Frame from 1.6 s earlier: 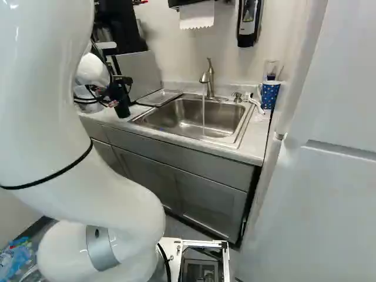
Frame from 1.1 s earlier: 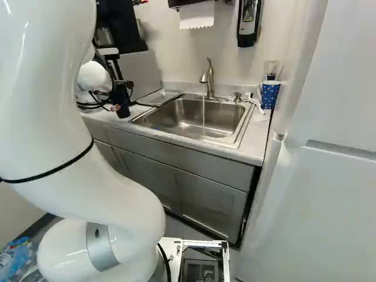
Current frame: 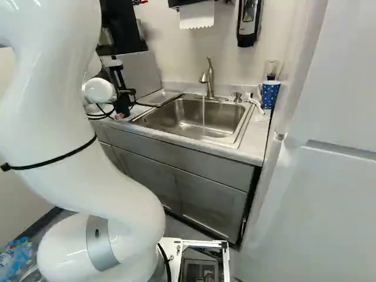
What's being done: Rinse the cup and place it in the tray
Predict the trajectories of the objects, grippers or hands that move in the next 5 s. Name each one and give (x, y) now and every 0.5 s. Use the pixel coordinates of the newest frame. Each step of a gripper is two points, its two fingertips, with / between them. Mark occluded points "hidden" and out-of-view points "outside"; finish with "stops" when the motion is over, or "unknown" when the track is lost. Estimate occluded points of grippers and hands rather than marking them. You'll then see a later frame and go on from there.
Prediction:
black cup: (120, 104) (120, 104) (120, 104) (120, 104) (120, 104) (120, 104) (121, 103) (121, 102) (123, 100) (128, 95) (134, 90)
black robot gripper: (109, 96)/(130, 97) (109, 98)/(131, 98) (109, 99)/(131, 99) (110, 99)/(130, 100) (111, 99)/(129, 100) (113, 100)/(128, 100) (113, 99)/(128, 100) (114, 98)/(128, 98) (115, 96)/(130, 96) (121, 91)/(135, 91) (126, 86)/(141, 86)

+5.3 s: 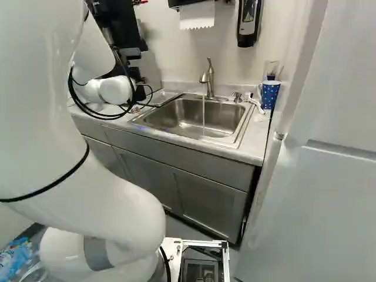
black cup: (137, 87) (145, 86) (154, 87) (163, 90) (171, 93) (180, 97) (188, 101) (195, 102) (202, 103) stops
black robot gripper: (129, 83)/(144, 83) (137, 82)/(152, 82) (146, 83)/(161, 83) (155, 85)/(170, 85) (164, 89)/(178, 89) (172, 93)/(187, 93) (181, 97)/(195, 96) (187, 98)/(202, 97) (194, 99)/(209, 98) stops

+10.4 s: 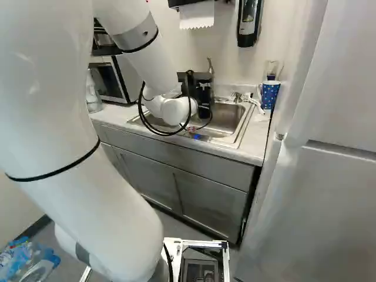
black cup: (203, 103) (203, 103) (199, 103) (191, 102) (183, 100) (177, 96) (170, 92) (166, 88) (164, 84) stops
black robot gripper: (196, 99)/(211, 99) (195, 99)/(211, 99) (192, 98)/(207, 98) (183, 98)/(198, 98) (175, 96)/(190, 95) (169, 92)/(184, 91) (162, 87)/(177, 87) (159, 83)/(173, 83) (157, 80)/(172, 79) (157, 78)/(171, 78) (158, 75)/(171, 80)

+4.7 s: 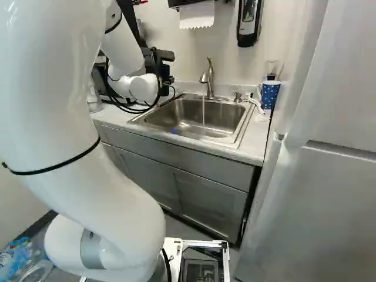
black robot gripper: (157, 76)/(172, 79) (158, 75)/(171, 81) (160, 74)/(171, 83) (162, 73)/(169, 85) (165, 73)/(169, 86) (166, 73)/(167, 87) (168, 74)/(166, 88) stops

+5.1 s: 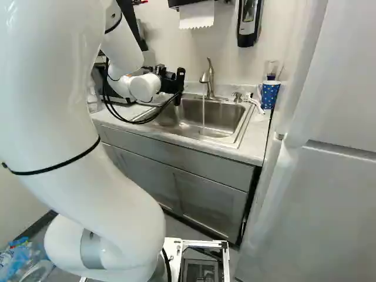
black robot gripper: (169, 74)/(165, 89) (167, 73)/(167, 87) (165, 72)/(168, 86) (163, 73)/(169, 85) (161, 74)/(170, 83) (159, 75)/(171, 82) (157, 76)/(171, 80) (156, 78)/(171, 77) (155, 78)/(170, 76) stops

